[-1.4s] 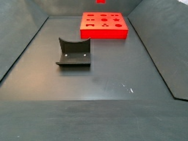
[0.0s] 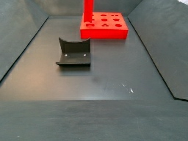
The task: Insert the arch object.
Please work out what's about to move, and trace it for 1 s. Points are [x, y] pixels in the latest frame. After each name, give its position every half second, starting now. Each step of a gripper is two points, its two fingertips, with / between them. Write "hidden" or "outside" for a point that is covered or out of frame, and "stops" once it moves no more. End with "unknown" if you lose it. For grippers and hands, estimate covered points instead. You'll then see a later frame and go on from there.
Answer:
red arch peg: [88, 9] [92, 13] [95, 14]
red block with shaped holes: [104, 25] [105, 25] [108, 25]
robot gripper: outside [87, 4]/[98, 4] [90, 9]/[100, 9]

